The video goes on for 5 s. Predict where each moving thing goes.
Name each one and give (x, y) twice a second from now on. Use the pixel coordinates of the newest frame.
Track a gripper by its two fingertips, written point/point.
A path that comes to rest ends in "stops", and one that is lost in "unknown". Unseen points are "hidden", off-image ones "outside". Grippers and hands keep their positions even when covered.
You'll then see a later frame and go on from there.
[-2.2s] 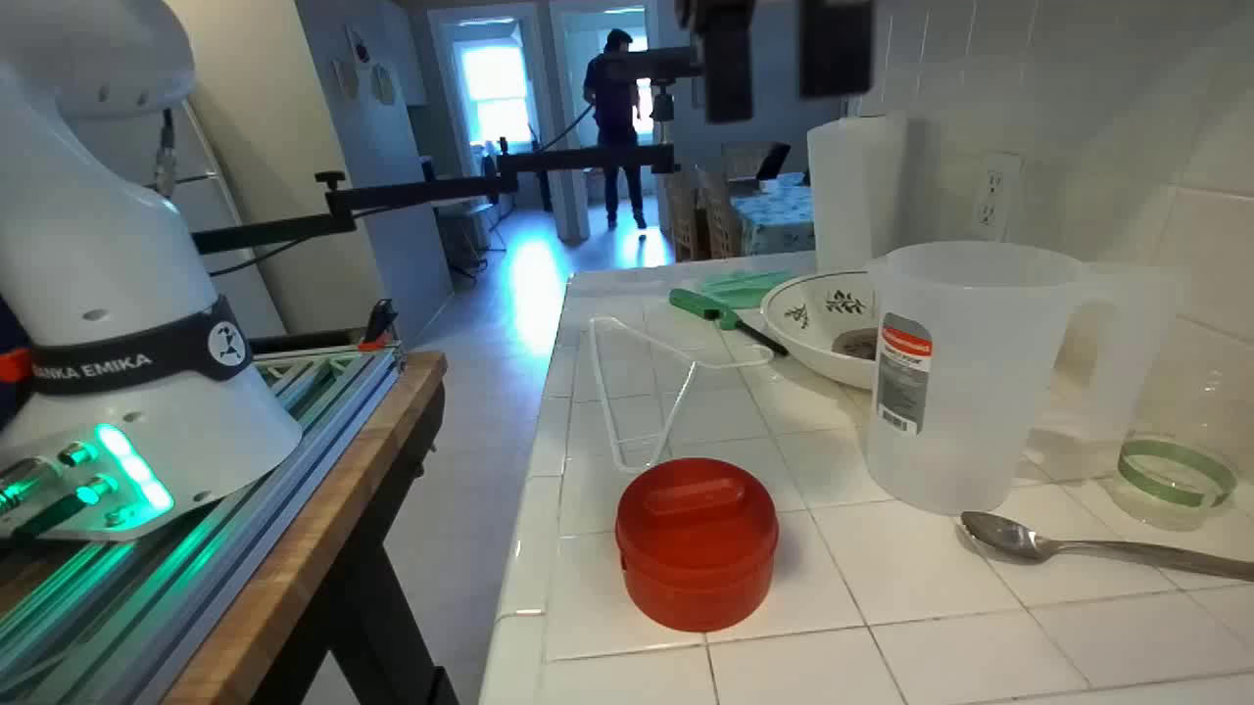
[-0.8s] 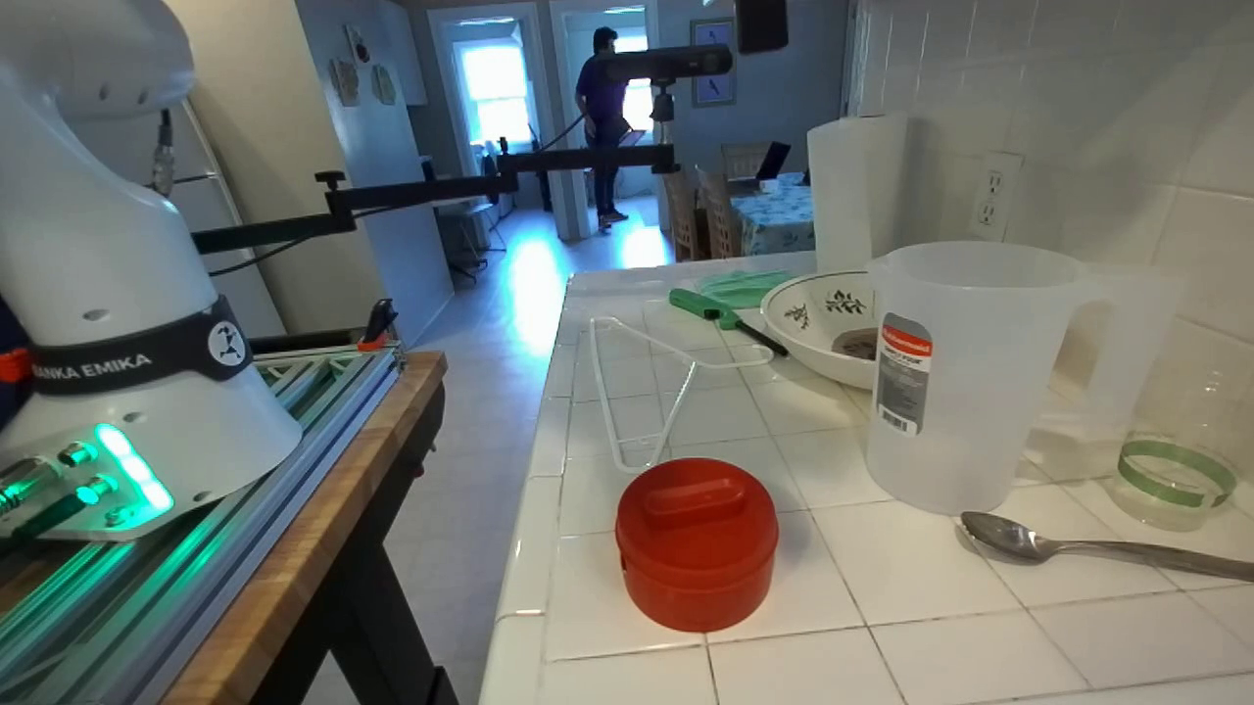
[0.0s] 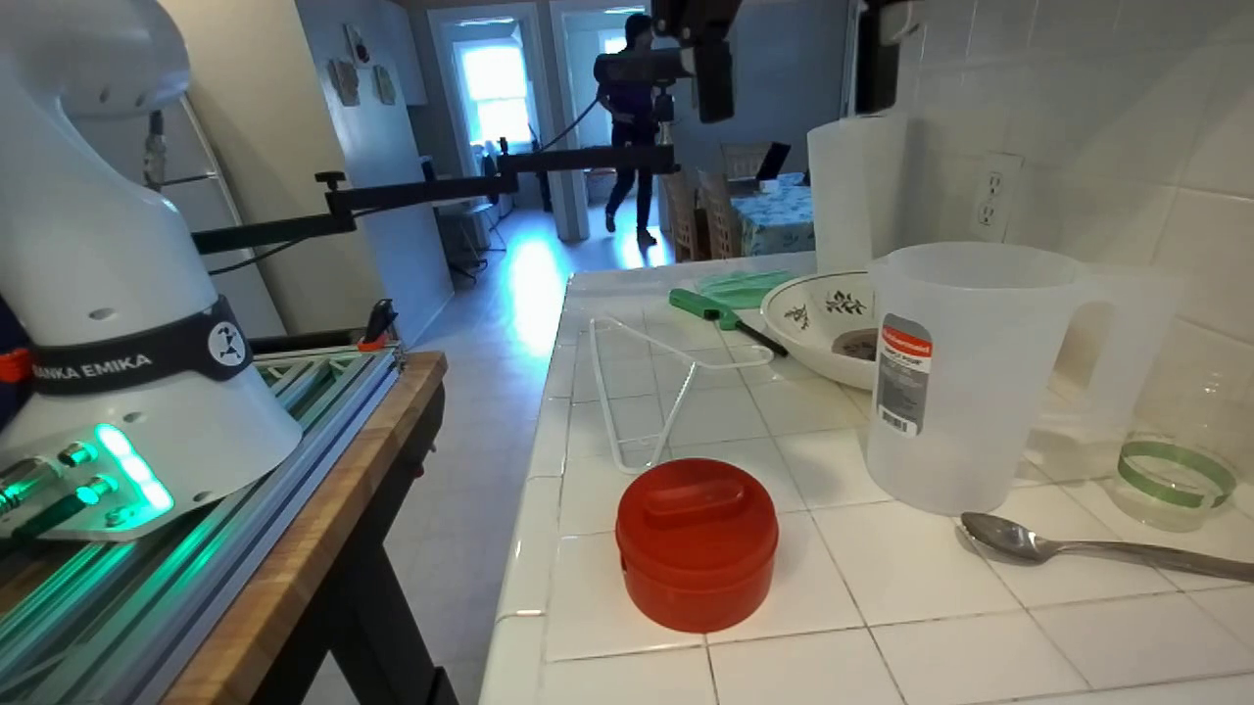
gripper: (871, 111)/(722, 123) (828, 192)/(682, 184) (829, 207)/(687, 198) (830, 207)/(687, 198) (819, 223)/(681, 211) (810, 242)/(693, 234) (811, 276)/(703, 271) (804, 283)/(704, 281) (789, 297)/(697, 295) (780, 305)/(694, 304) (769, 332)/(681, 327)

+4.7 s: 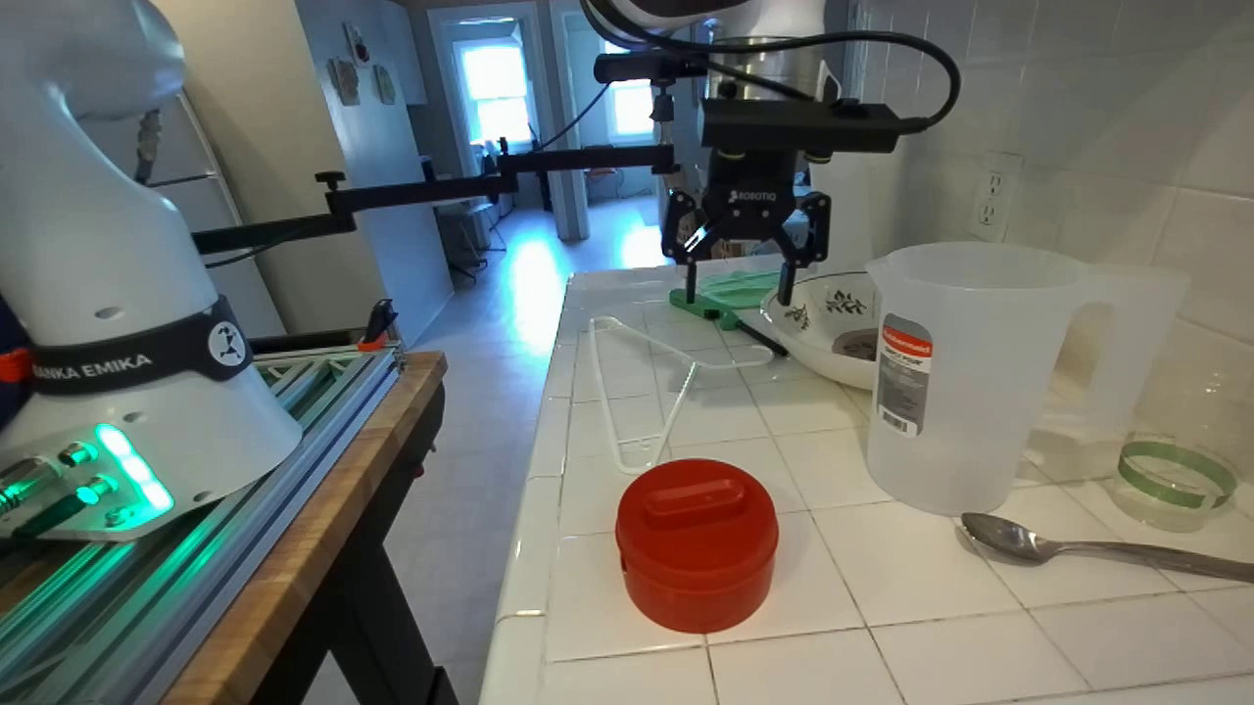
gripper: (781, 305)/(694, 304) (760, 347)/(673, 341) (756, 358)/(672, 354) (777, 356)/(694, 358) (771, 366)/(688, 366) (763, 361)/(686, 364) (758, 347)/(687, 353) (750, 346)/(680, 351) (737, 363)/(668, 366) (727, 363)/(660, 367) (725, 367)/(658, 370)

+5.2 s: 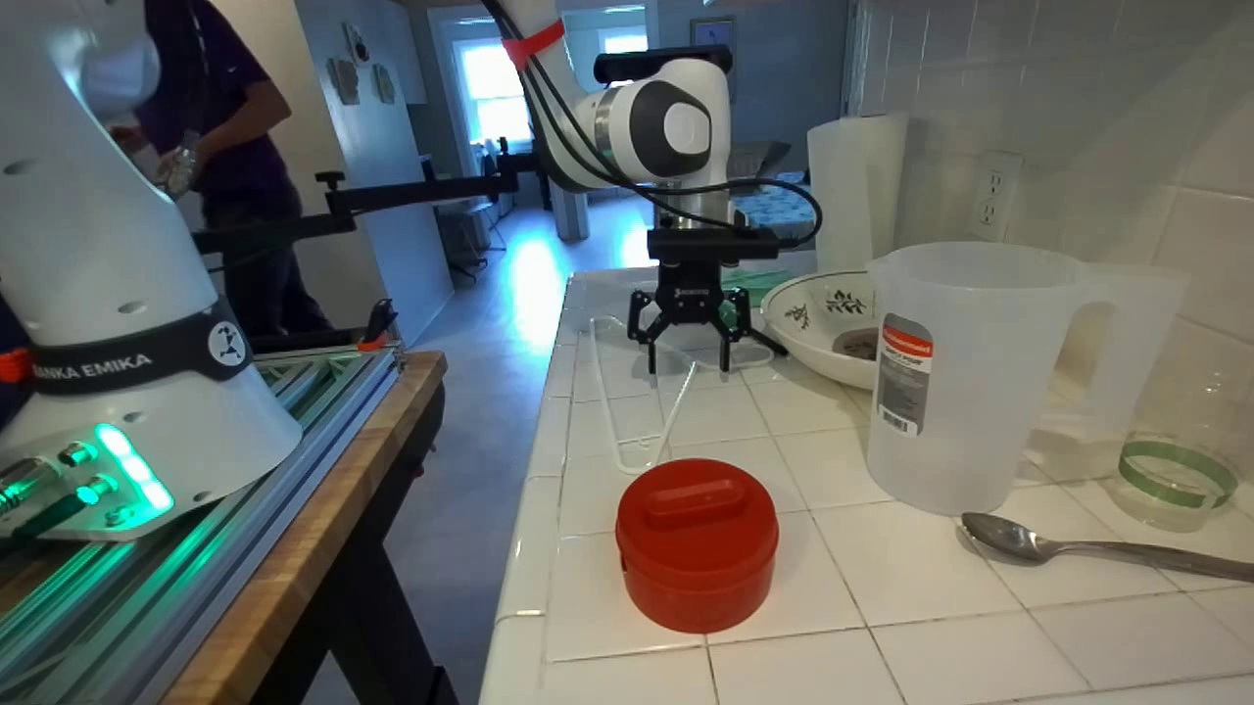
gripper: (723, 371)/(656, 374) (723, 370)/(656, 374) (723, 370)/(656, 373) (718, 381)/(651, 382) (725, 380)/(658, 382) (722, 375)/(661, 378) (705, 382)/(681, 383) (700, 381)/(694, 382) (703, 379)/(697, 380) (693, 365)/(687, 366) (676, 359)/(670, 360)

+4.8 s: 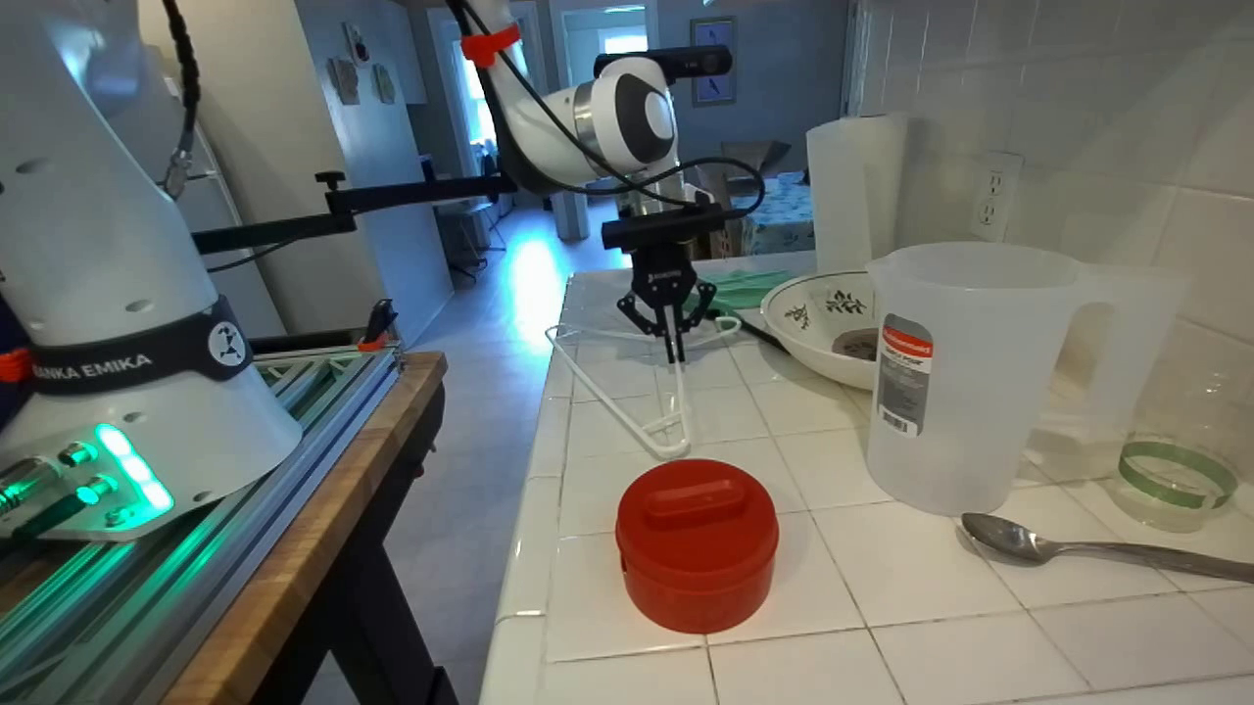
white plastic clothes hanger: (645, 376) (635, 363) (631, 350) (633, 334) (634, 328) (641, 301) (644, 270) (647, 241) (651, 210) (656, 176) (658, 167)
gripper: (682, 361)/(676, 361) (671, 353)/(665, 354) (666, 338)/(659, 340) (667, 315)/(660, 317) (665, 312)/(659, 314) (674, 291)/(667, 293) (675, 252)/(668, 255) (679, 234)/(672, 237) (682, 195)/(675, 200) (696, 155)/(690, 160) (695, 146)/(688, 152)

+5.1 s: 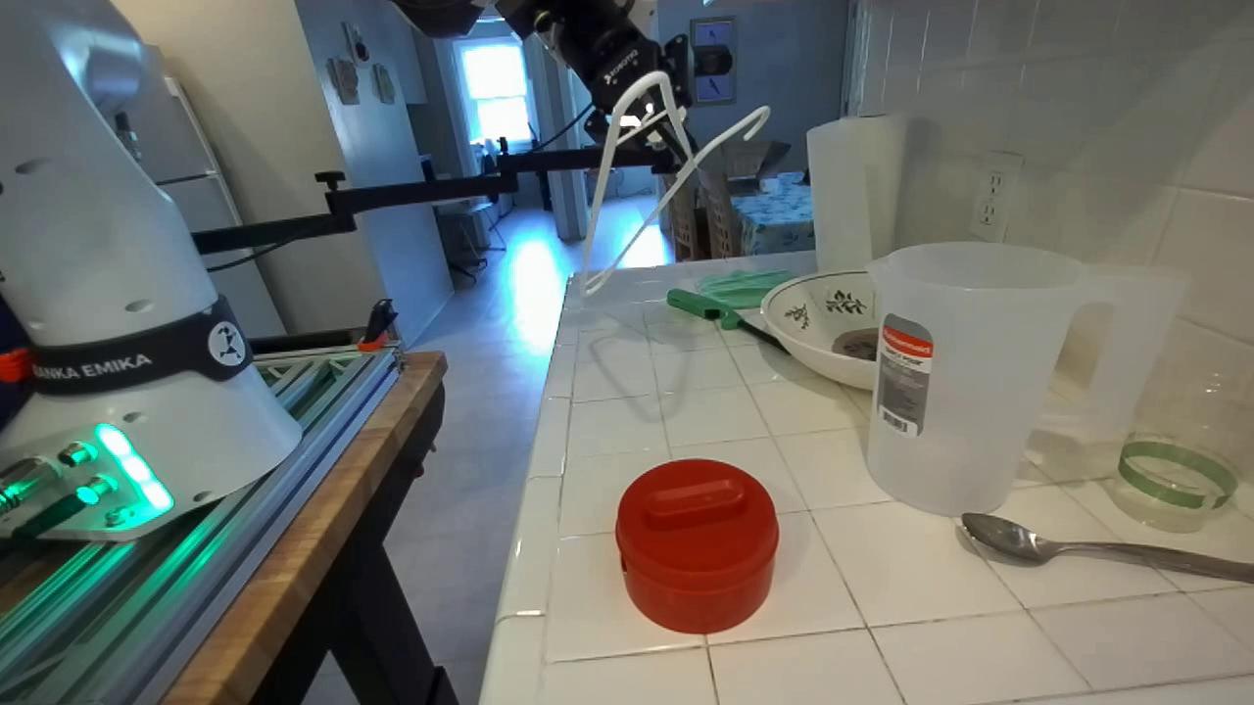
white plastic clothes hanger: (658, 166) (666, 161) (678, 140) (691, 117) (690, 97) (688, 76) (687, 56) (694, 38) (701, 20) (721, 10) (731, 9)
gripper: (695, 146)/(689, 152) (702, 145)/(695, 151) (716, 117)/(710, 123) (719, 90)/(715, 98) (719, 70)/(717, 78) (709, 39)/(707, 47) (693, 6)/(691, 14) outside outside outside outside

